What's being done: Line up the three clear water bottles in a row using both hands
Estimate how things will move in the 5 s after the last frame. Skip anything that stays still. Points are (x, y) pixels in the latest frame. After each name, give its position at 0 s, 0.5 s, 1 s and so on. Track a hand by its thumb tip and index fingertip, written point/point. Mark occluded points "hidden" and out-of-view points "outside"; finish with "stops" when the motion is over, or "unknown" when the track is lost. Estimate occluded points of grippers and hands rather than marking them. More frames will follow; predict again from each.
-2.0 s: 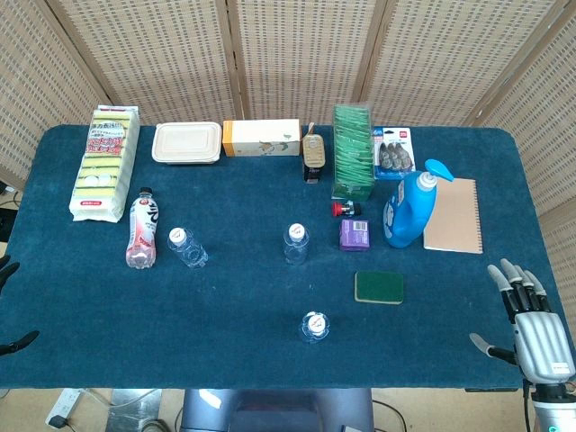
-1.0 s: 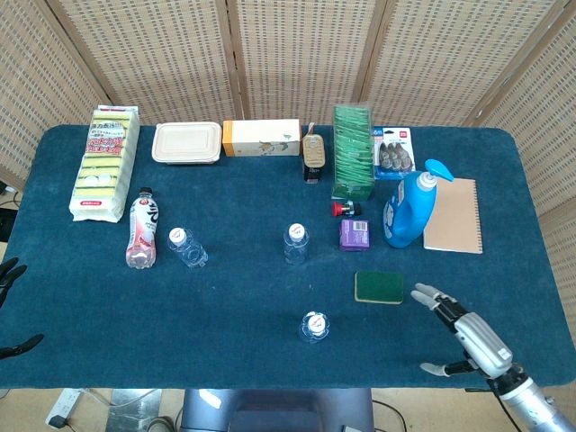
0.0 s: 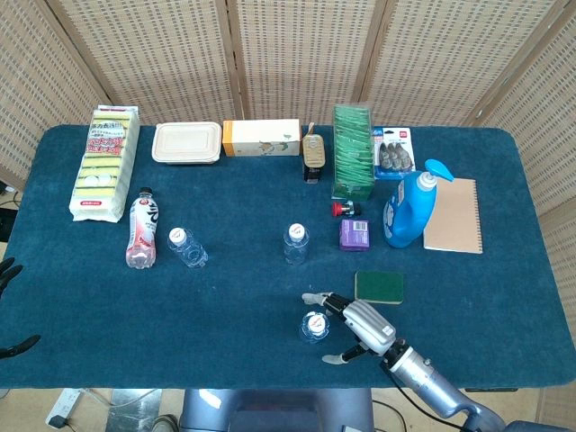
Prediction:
clear water bottle with white cap: (314, 327) (320, 330) (320, 307) (321, 279) (327, 275) (334, 277) stops
left robot hand: (40, 337)/(23, 266) (38, 336)/(20, 266) (39, 337)/(22, 267) (38, 337)/(19, 266) (37, 337)/(19, 266) (37, 337)/(19, 266) (36, 338)/(16, 267) (32, 338)/(9, 268) (25, 337)/(0, 268) stops
right robot hand: (323, 358)/(303, 298) (314, 346)/(307, 316) (312, 322)/(309, 293) (310, 293)/(308, 266) (316, 289)/(314, 264) (327, 292)/(320, 255) (334, 287)/(323, 227) (334, 272)/(324, 201) (314, 261)/(299, 193) (293, 258)/(277, 198) (297, 259)/(283, 207)

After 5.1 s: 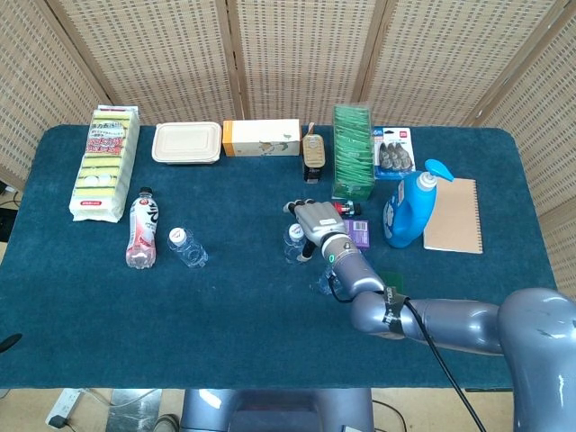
clear water bottle with white cap: (296, 244) (292, 240) (280, 253) (271, 266) stops
left robot hand: (22, 335)/(0, 266) (22, 336)/(0, 267) (22, 338)/(0, 268) (20, 338)/(0, 269) (17, 337)/(0, 269) (18, 338)/(0, 269) (17, 339)/(0, 270) (19, 340)/(0, 270) (29, 332)/(6, 261) (59, 311)/(38, 238) (119, 287)/(108, 215)
right robot hand: (298, 259)/(284, 209) (292, 247)/(285, 218) (281, 262)/(271, 232) (275, 278)/(259, 249) (276, 280)/(260, 251) (279, 284)/(260, 253) (280, 284)/(259, 252) (291, 278)/(266, 238) (346, 275)/(321, 214) (429, 303)/(422, 232) (467, 335)/(478, 266)

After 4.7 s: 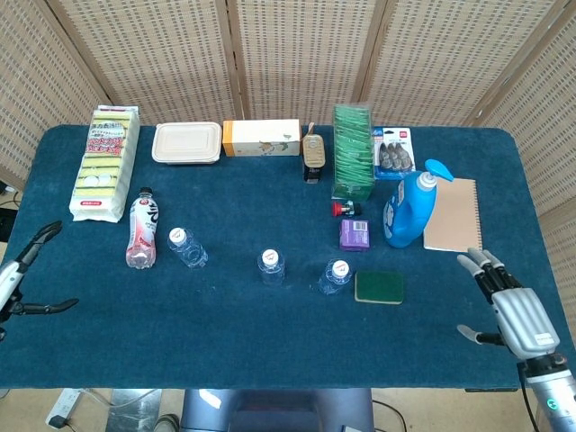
clear water bottle with white cap: (187, 247) (187, 247) (187, 247) (189, 247) (189, 251) (202, 254) (216, 255) (221, 253) stops
left robot hand: (77, 301)/(61, 226) (147, 277)/(139, 208) (173, 272)/(166, 207) (195, 269)/(191, 211) (204, 265)/(200, 230) (217, 264)/(215, 242) (229, 266)/(230, 245) (235, 265)/(234, 244) (237, 266)/(236, 245) (229, 267)/(229, 225) (205, 268)/(203, 203)
right robot hand: (458, 328)/(459, 257) (473, 340)/(491, 272) (471, 341)/(487, 272) (471, 341)/(487, 272) (469, 342)/(484, 272) (466, 341)/(480, 271) (471, 329)/(489, 262) (477, 319)/(499, 255) (479, 318)/(503, 255) (479, 320)/(501, 256) (478, 323)/(500, 258)

